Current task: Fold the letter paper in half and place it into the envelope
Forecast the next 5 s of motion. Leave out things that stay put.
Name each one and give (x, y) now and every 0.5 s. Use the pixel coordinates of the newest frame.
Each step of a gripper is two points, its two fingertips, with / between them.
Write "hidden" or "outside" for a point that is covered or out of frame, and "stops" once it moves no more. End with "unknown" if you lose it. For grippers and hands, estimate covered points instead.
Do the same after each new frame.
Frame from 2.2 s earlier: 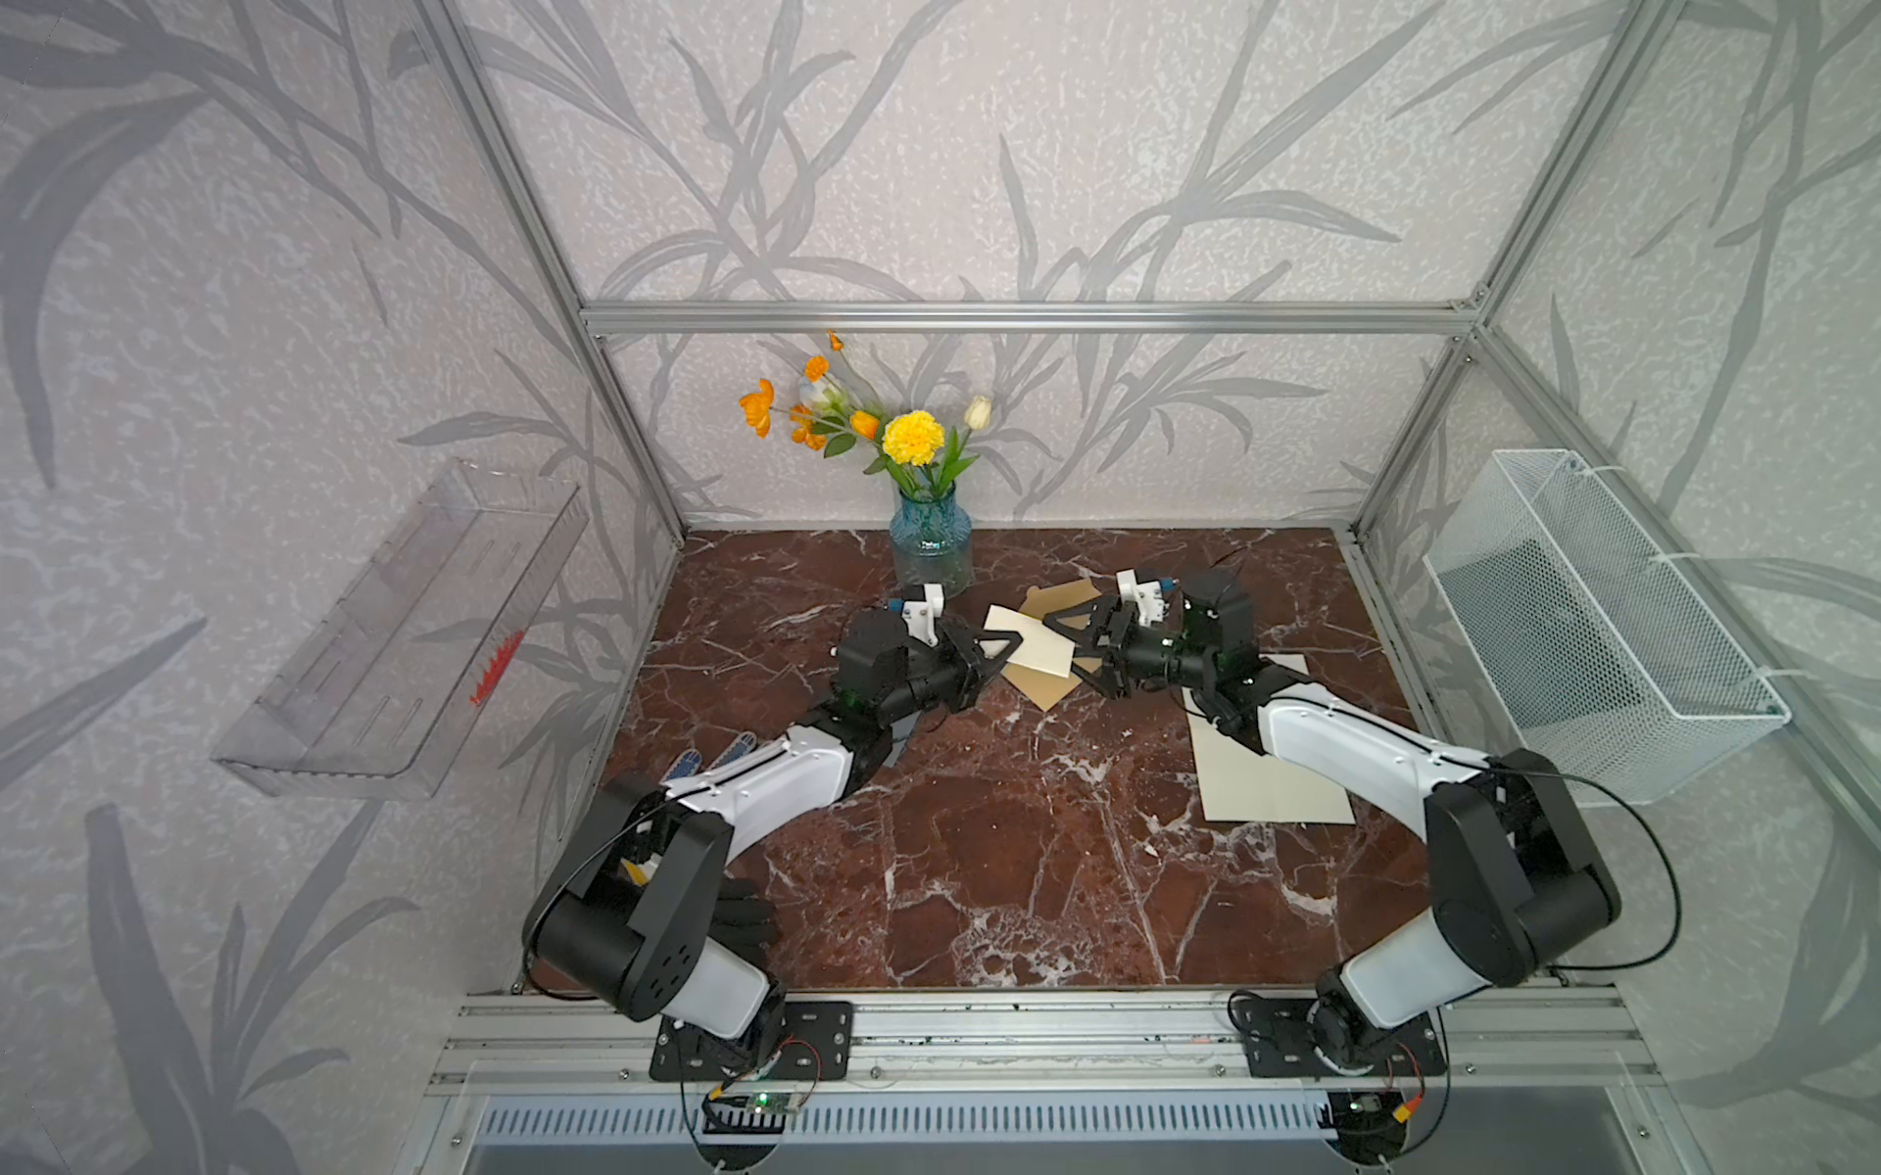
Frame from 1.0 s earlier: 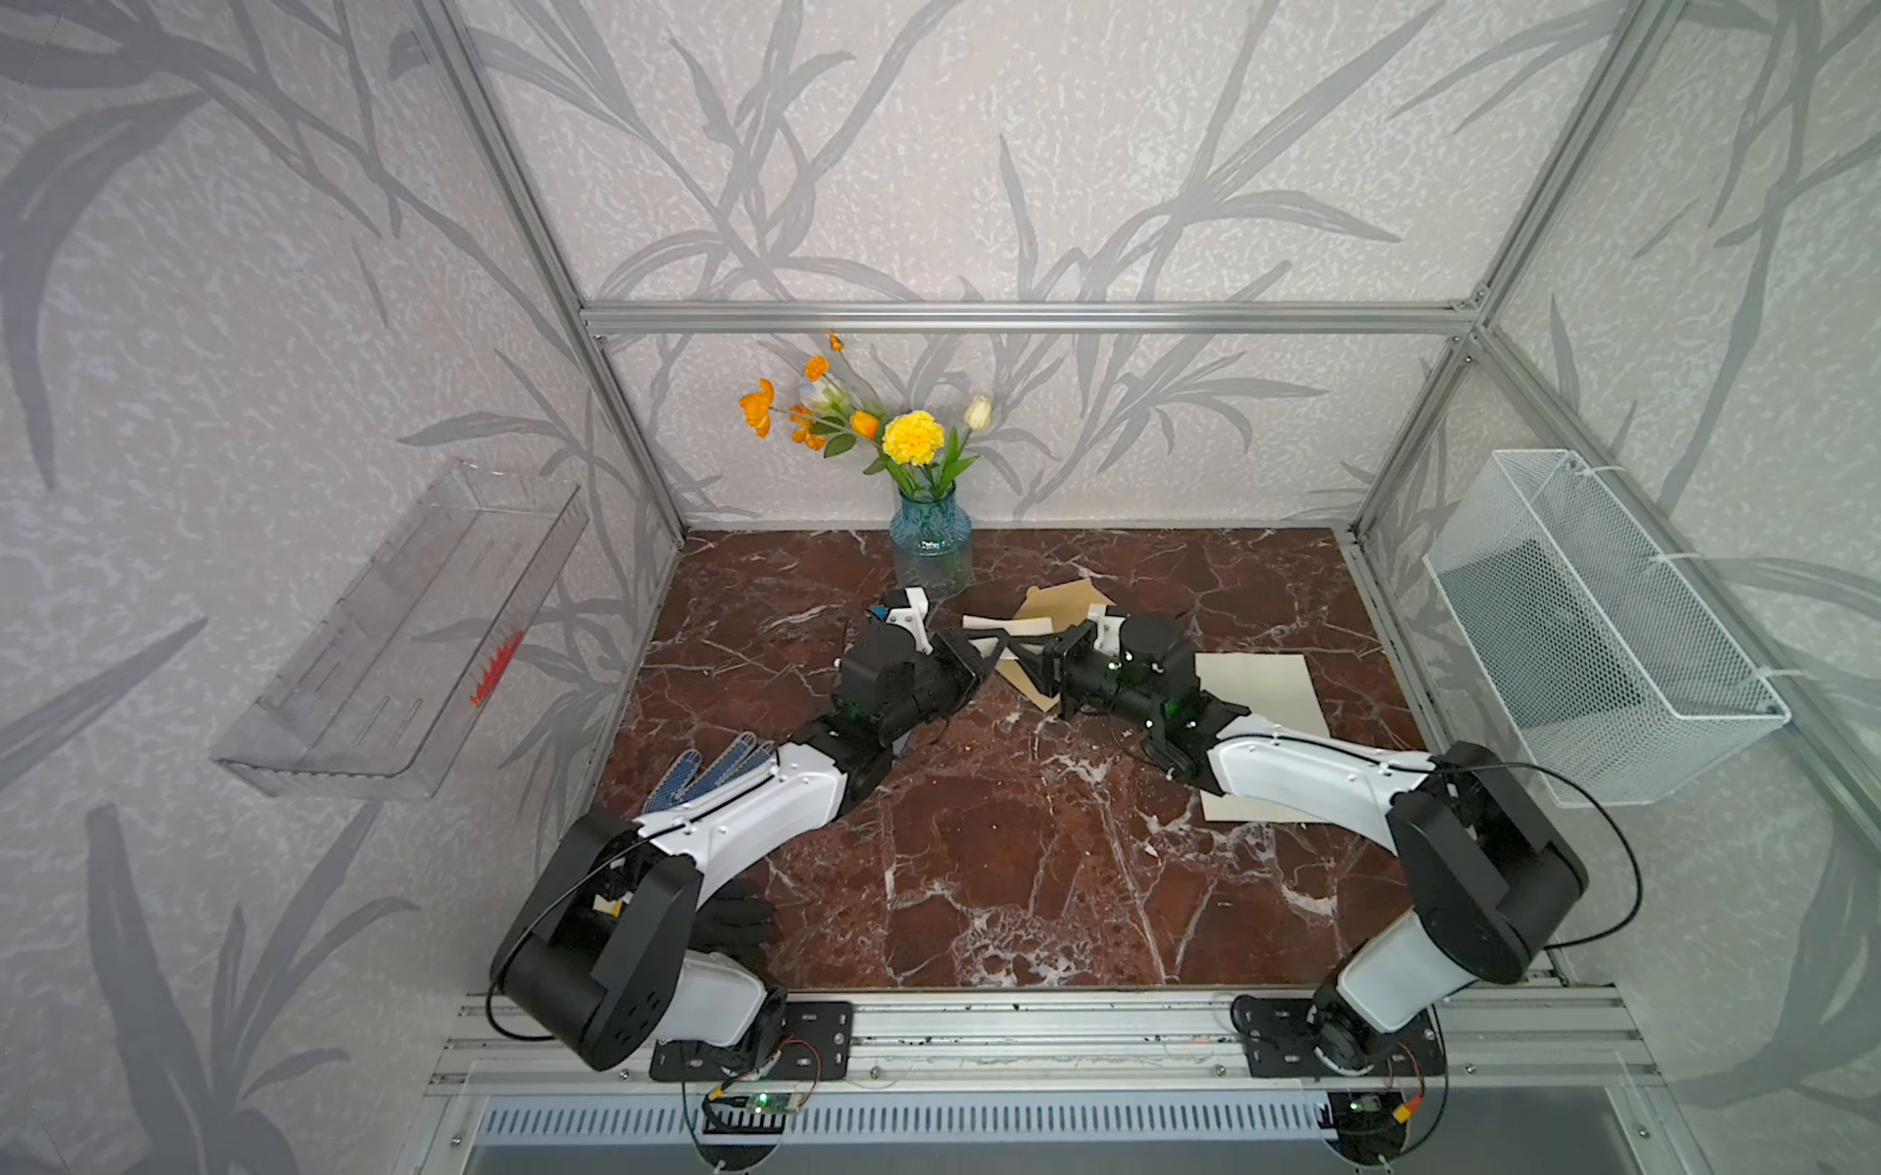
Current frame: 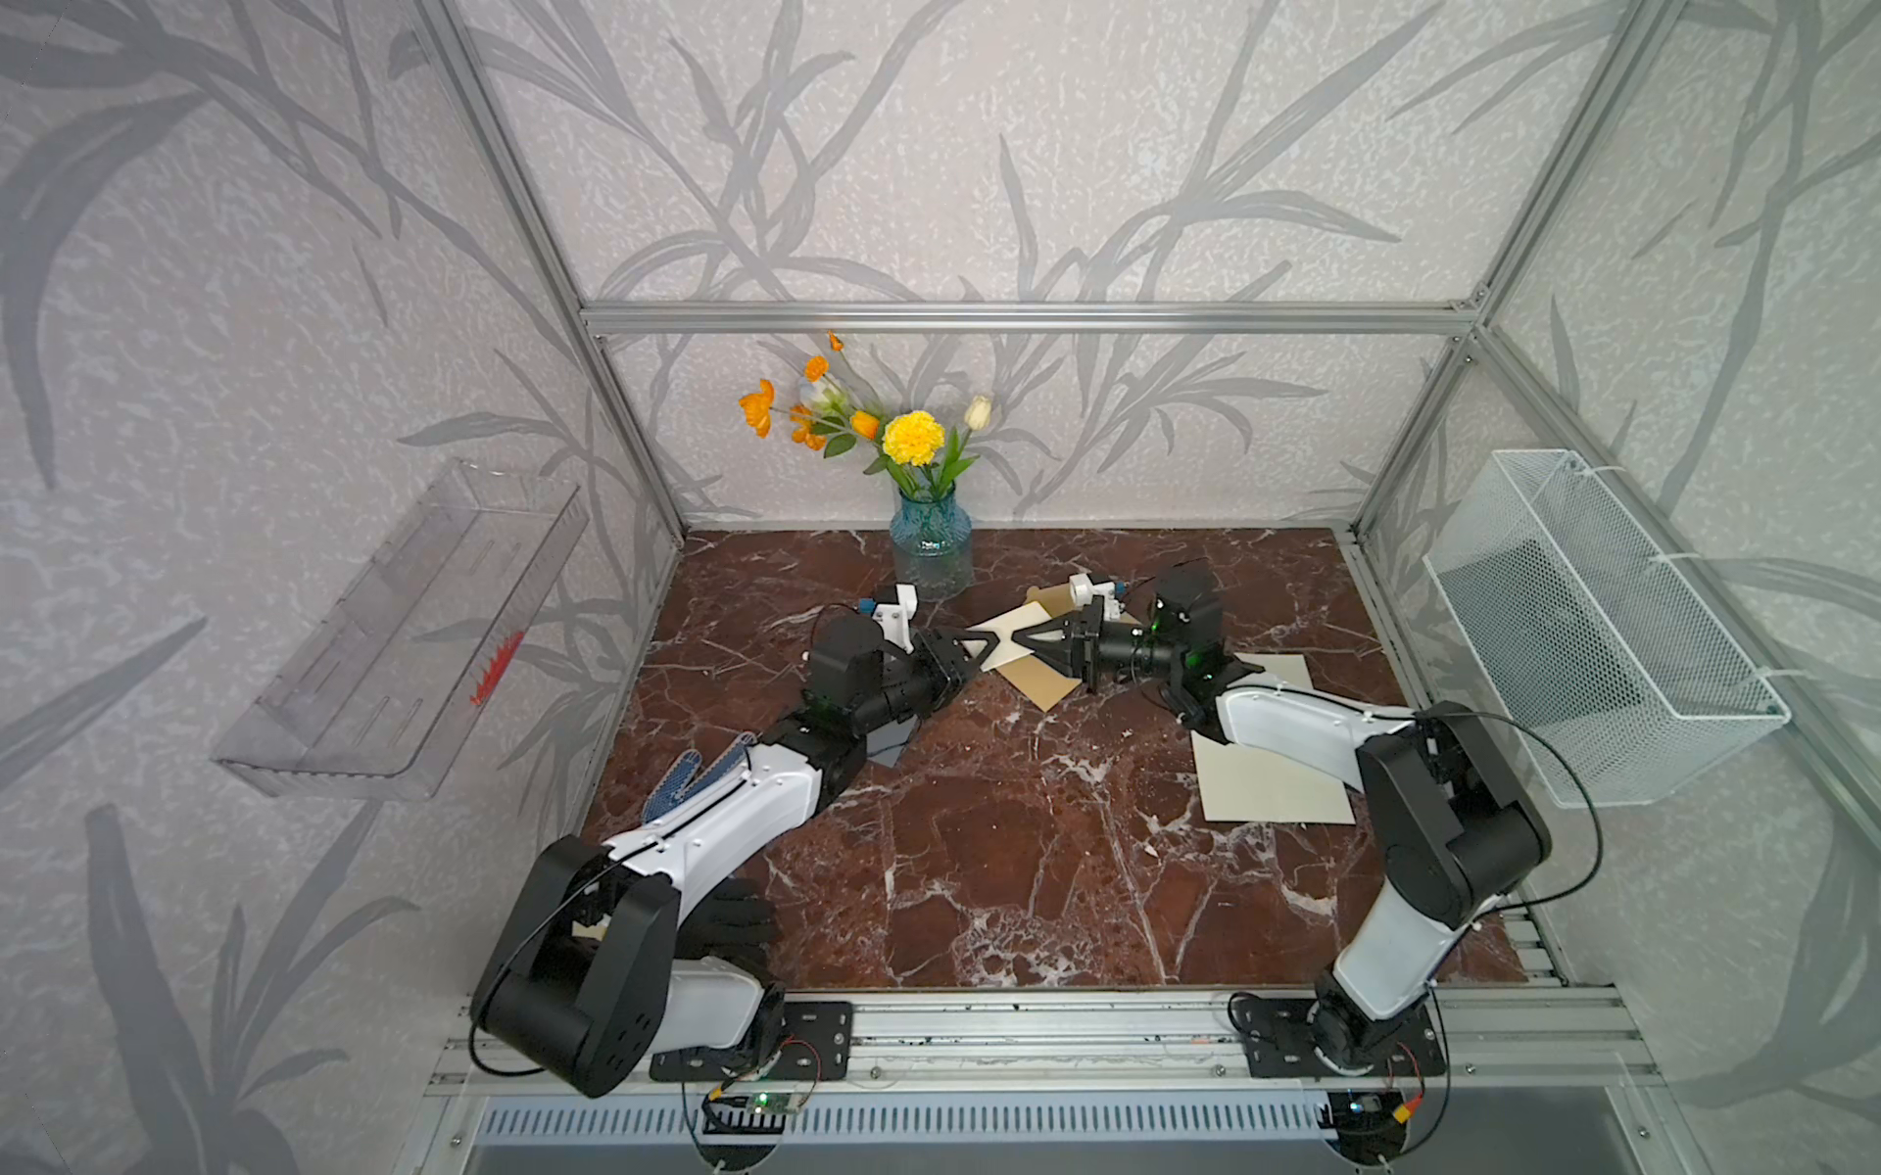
folded cream letter paper: (1011, 634) (1008, 643) (1005, 638) (1011, 637) (1024, 639) (1052, 653) (1051, 665) (1055, 652) (1064, 637) (1067, 637) (1021, 638)
robot's left gripper: (986, 652)/(995, 638) (987, 644)/(988, 643) (984, 636)/(984, 635) (989, 639)/(990, 638) (986, 654)/(998, 636) (901, 683)/(945, 639) (827, 696)/(883, 653) (816, 676)/(878, 654) (823, 689)/(859, 678) (848, 682)/(849, 681) (868, 652)/(870, 652)
robot's right gripper: (1015, 635)/(1015, 636) (1013, 642)/(1013, 644) (1003, 637)/(1008, 666) (1016, 644)/(1019, 658) (1020, 642)/(1020, 643) (1053, 658)/(1054, 658) (1055, 665)/(1055, 666) (1059, 654)/(1059, 655) (1069, 642)/(1070, 643) (1072, 641)/(1073, 642) (1016, 651)/(1017, 652)

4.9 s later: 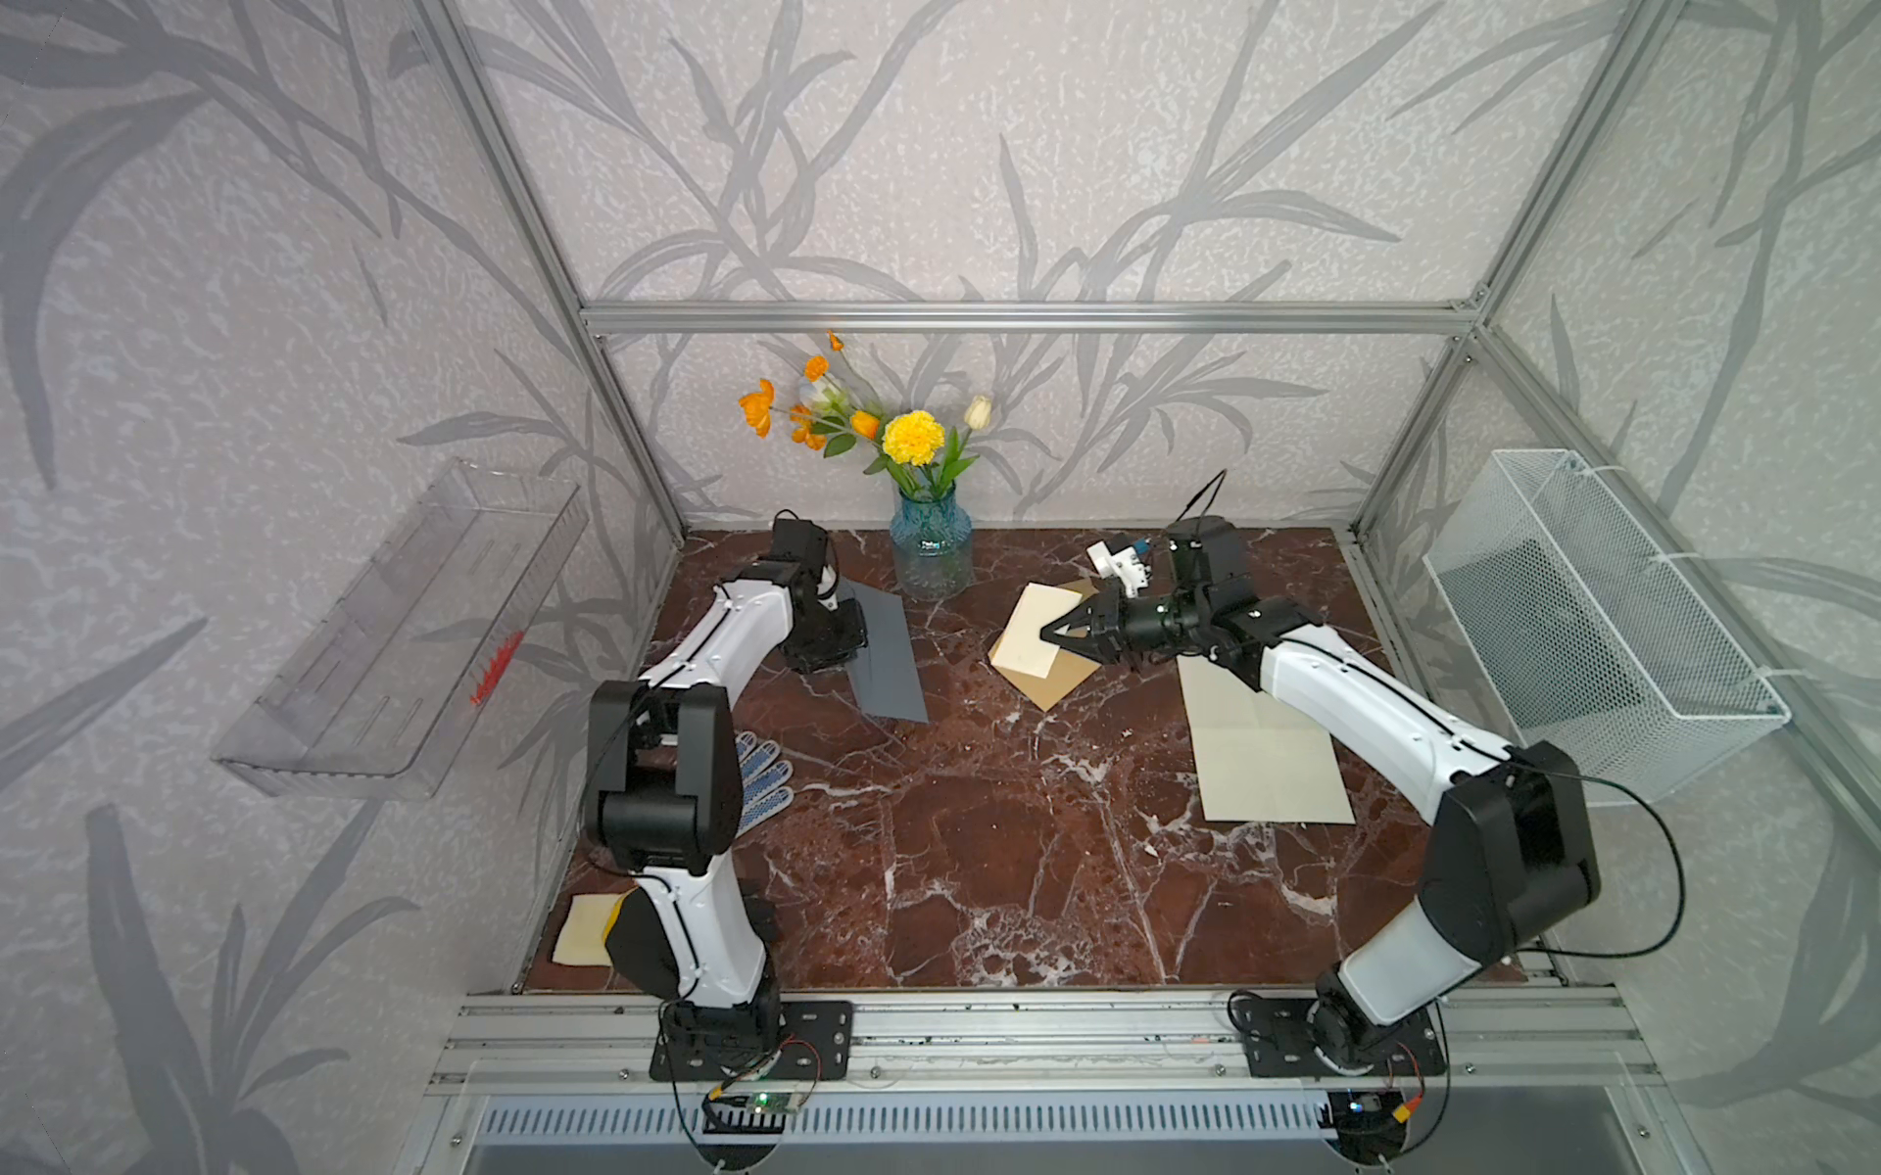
folded cream letter paper: (1035, 629) (985, 664) (938, 695) (933, 685) (938, 669) (949, 656) (957, 668) (963, 687) stops
grey envelope: (882, 649) (905, 667) (925, 681) (935, 685) (942, 689) (944, 688) (949, 700) (954, 712) stops
robot's left gripper: (856, 655)/(857, 654) (895, 676)/(897, 675) (907, 681)/(909, 681) (922, 685)/(924, 685) (933, 684)/(934, 684) (943, 684)/(945, 684) (952, 695)/(953, 695) (957, 720)/(958, 720) stops
robot's right gripper: (1040, 636)/(1041, 636) (978, 686)/(979, 687) (945, 696)/(946, 697) (927, 683)/(928, 684) (926, 671)/(928, 672) (936, 660)/(937, 660) (948, 671)/(949, 672) (944, 667)/(945, 668) (966, 695)/(967, 695) stops

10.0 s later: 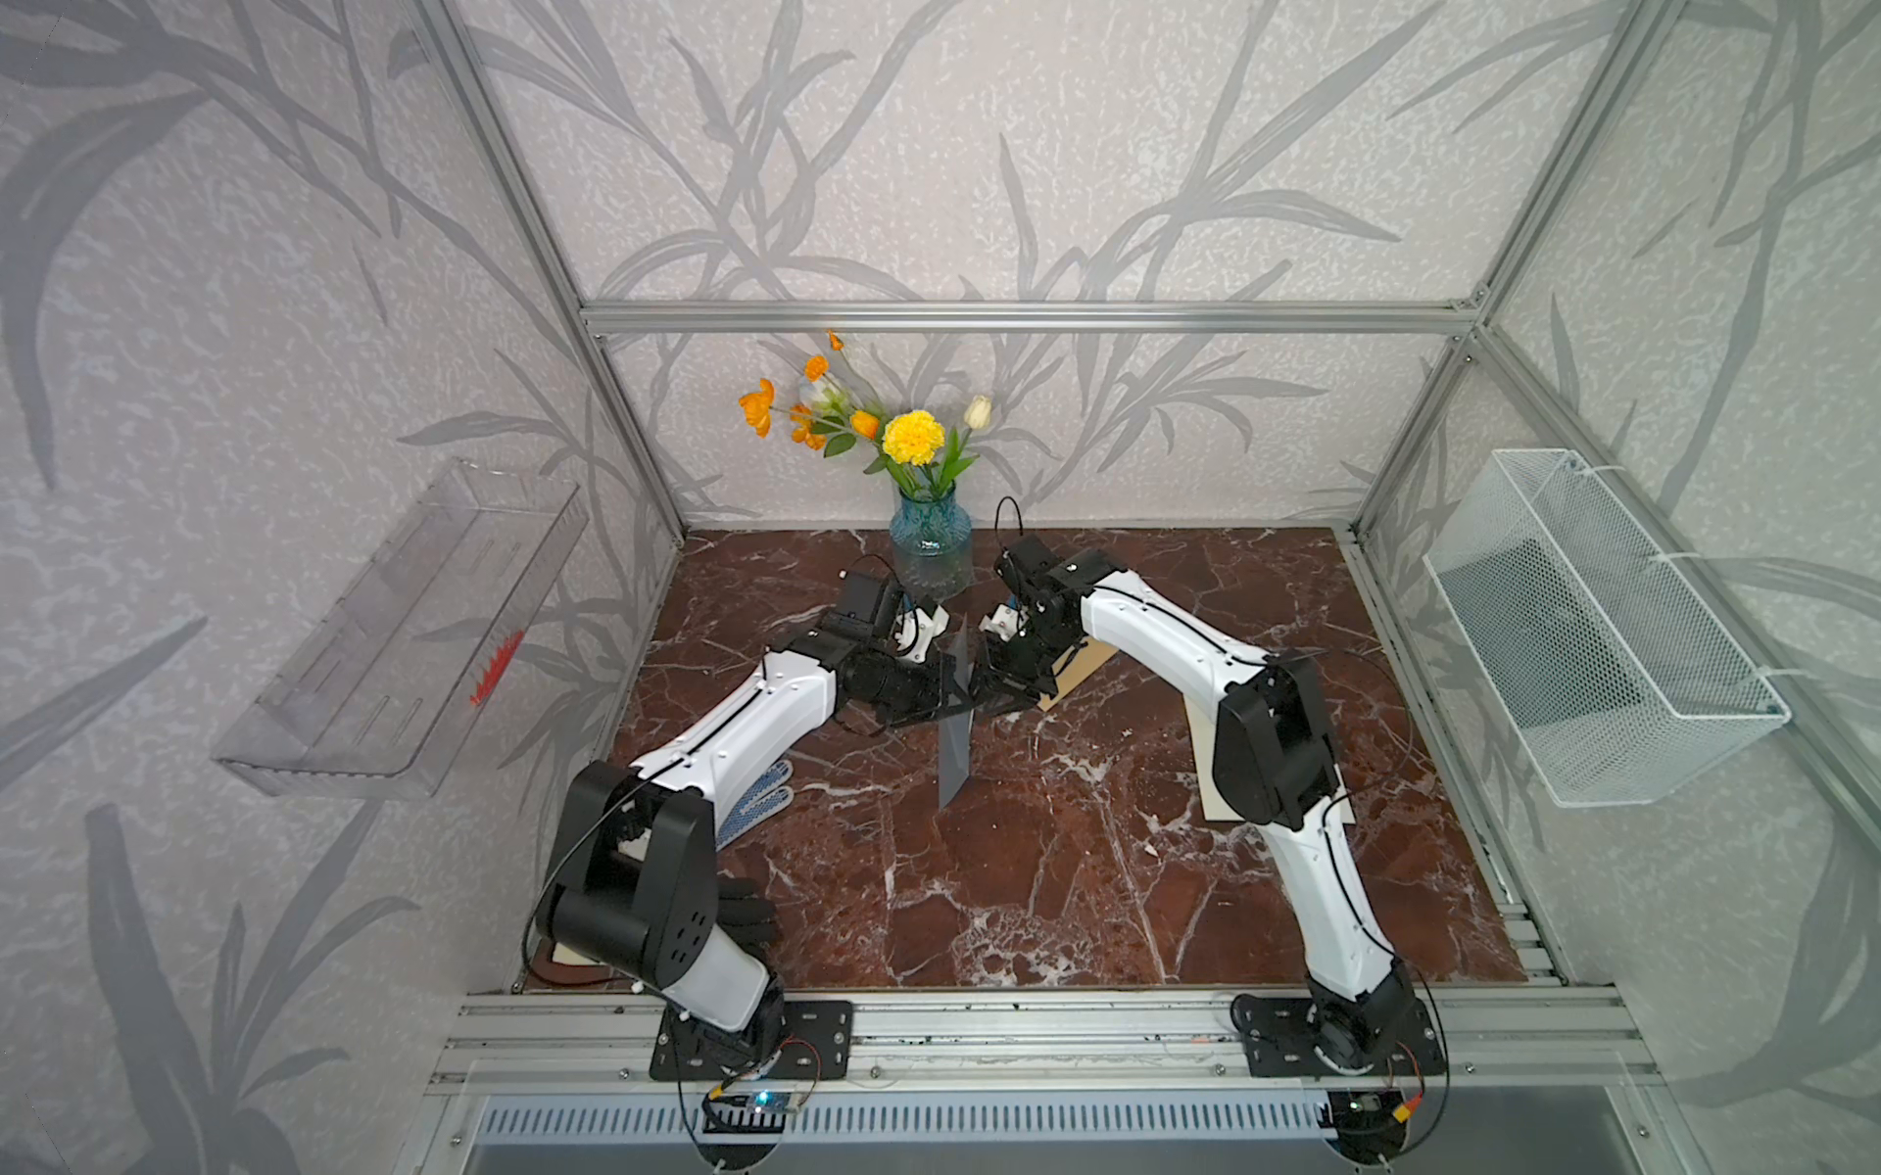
robot's right gripper: (961, 709)/(981, 716) (961, 708)/(979, 715) (967, 711)/(968, 711) (959, 701)/(960, 701) (954, 697)/(955, 698) (957, 713)/(958, 713) (958, 702)/(959, 703) (961, 708)/(962, 709) (962, 697)/(963, 697) (949, 681)/(951, 681) (959, 709)/(960, 710)

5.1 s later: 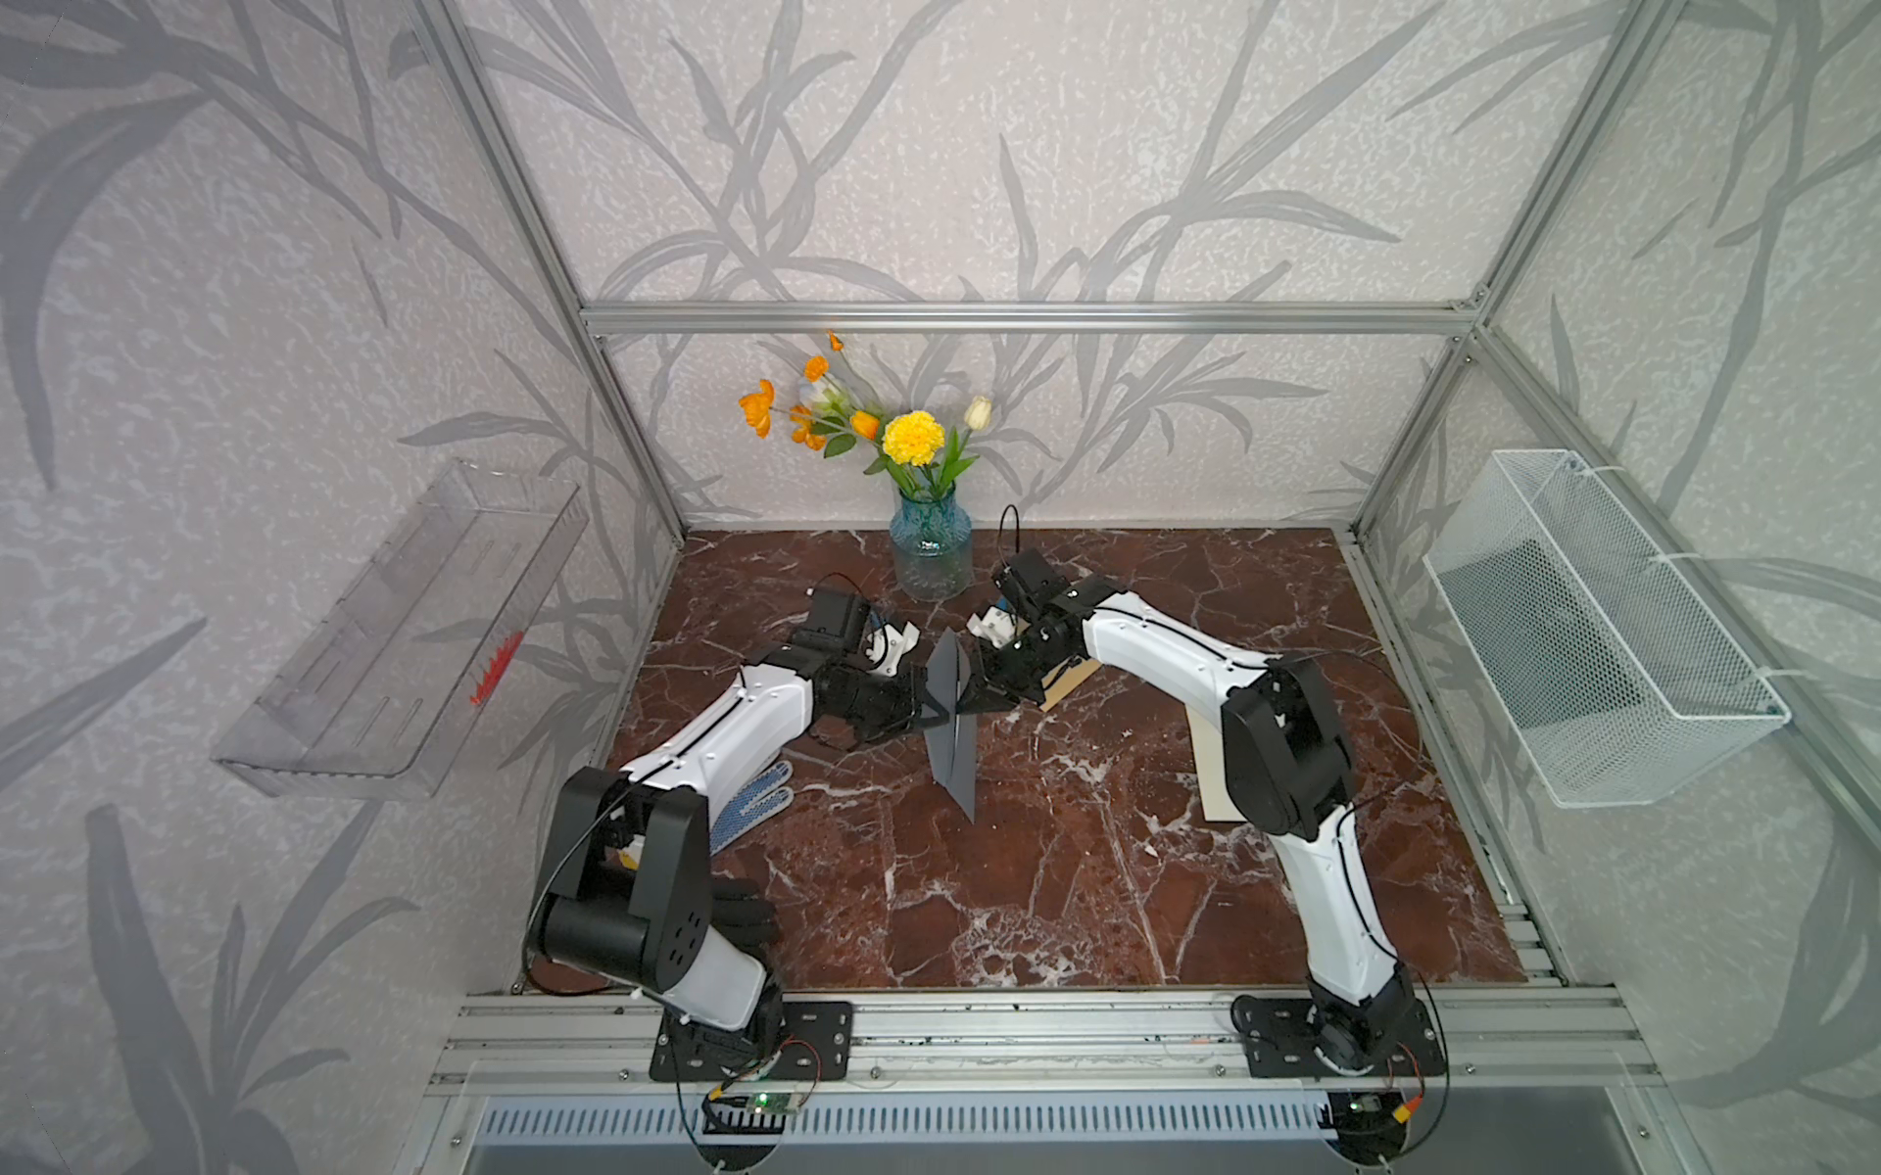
grey envelope: (949, 723) (953, 714) (961, 672) (966, 657) (966, 683) (946, 713) (941, 737) (940, 750) stops
robot's left gripper: (948, 719)/(948, 718) (948, 710)/(950, 710) (961, 670)/(962, 670) (963, 665)/(964, 664) (940, 687)/(941, 687) (921, 734)/(923, 733) (909, 749)/(910, 749) (901, 759)/(911, 755) (863, 748)/(906, 728) (858, 756)/(859, 755) (892, 738)/(893, 737)
robot's right gripper: (958, 709)/(959, 710) (963, 706)/(996, 718) (992, 685)/(1027, 721) (987, 659)/(995, 684) (1003, 678)/(1005, 682) (966, 682)/(967, 683) (977, 705)/(1001, 716) (970, 741)/(972, 741) (975, 757)/(976, 757) stops

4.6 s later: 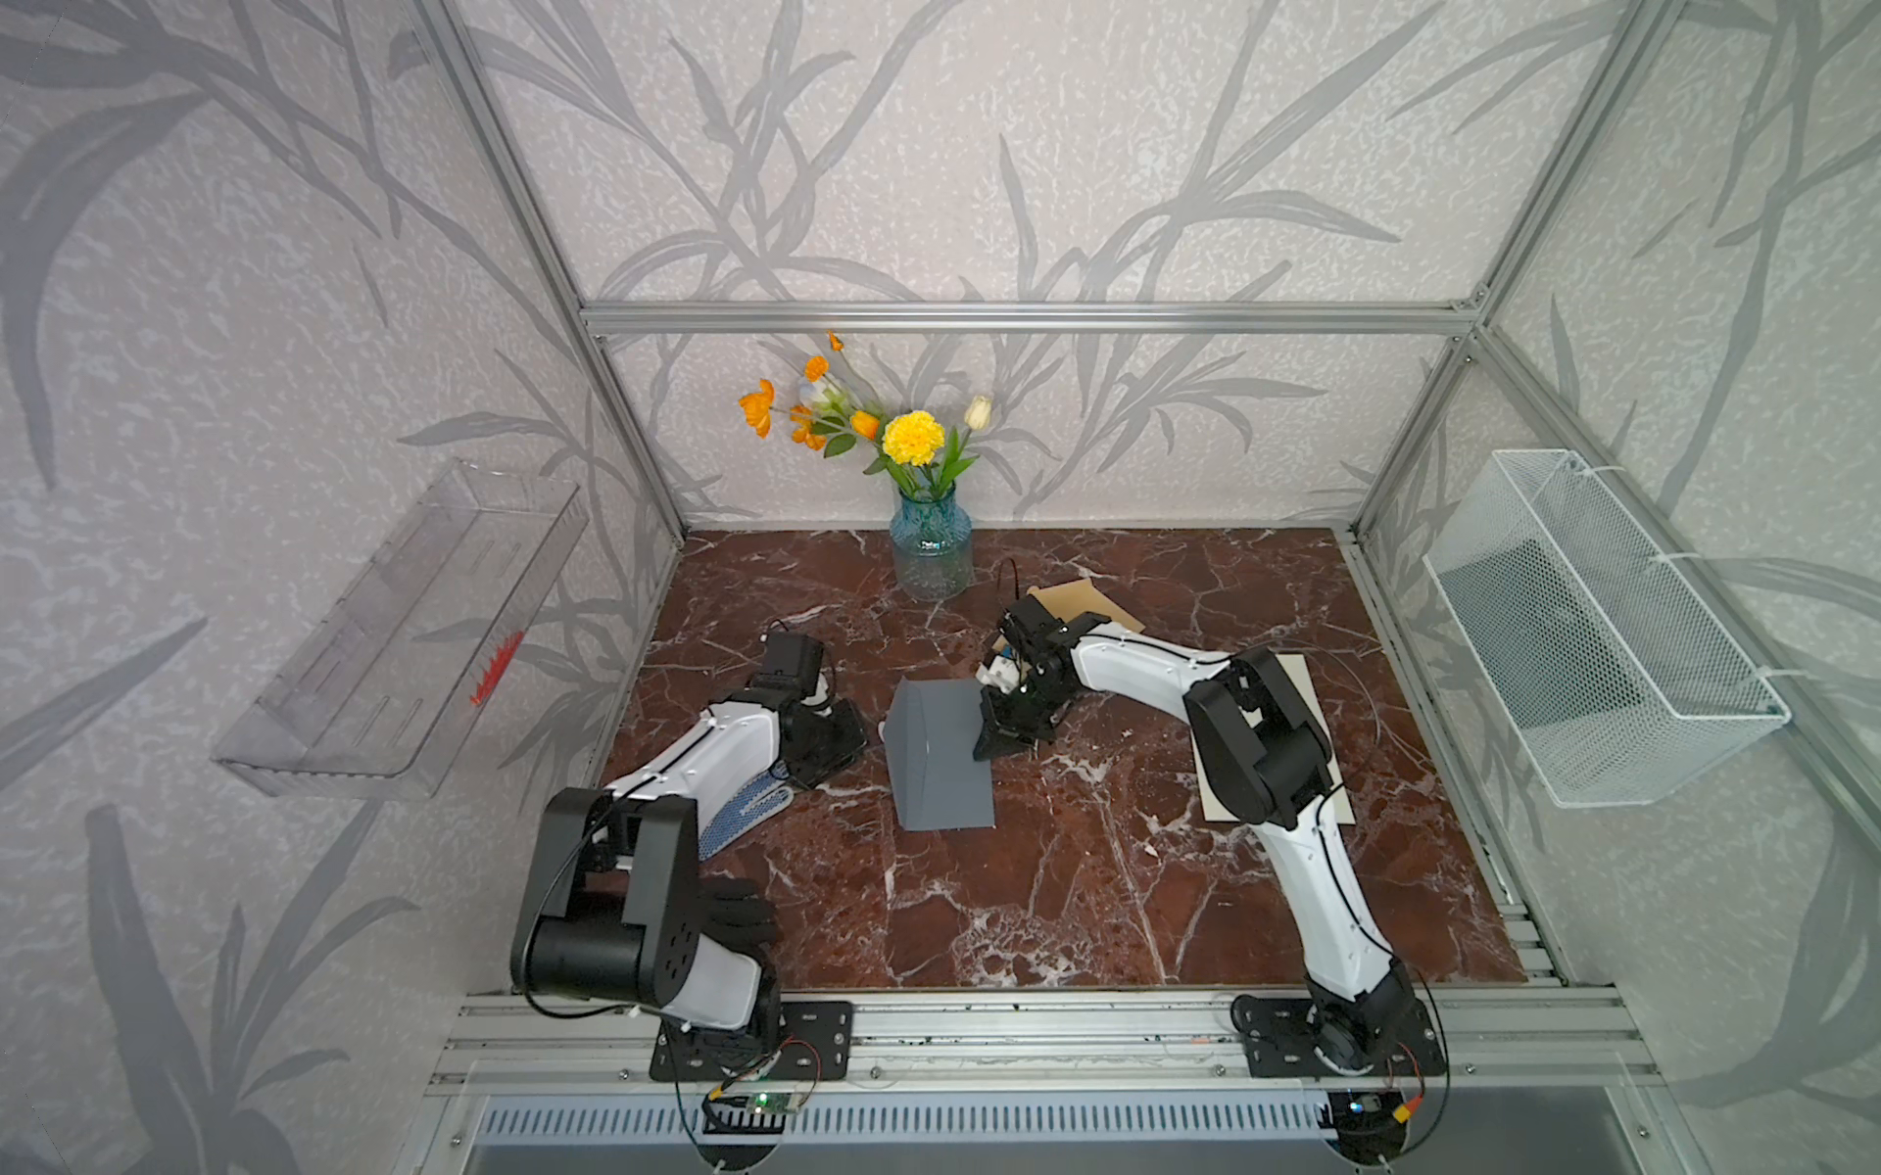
robot's left gripper: (861, 755)/(862, 755) (899, 739)/(901, 738) (933, 746)/(935, 745) (940, 744)/(941, 743) (939, 743)/(941, 743) (937, 744)/(938, 744) (933, 747)/(934, 746) (921, 750)/(922, 749) (949, 671)/(1014, 651) (1000, 702)/(1067, 689) (1004, 712)/(1070, 699)
robot's right gripper: (975, 758)/(976, 758) (975, 758)/(976, 758) (975, 759)/(976, 759) (968, 758)/(970, 759) (952, 743)/(954, 743) (957, 750)/(958, 751) (951, 739)/(952, 739) (1010, 723)/(1012, 723) (1180, 711)/(1182, 711) (1231, 735)/(1233, 735) (1198, 748)/(1199, 748)

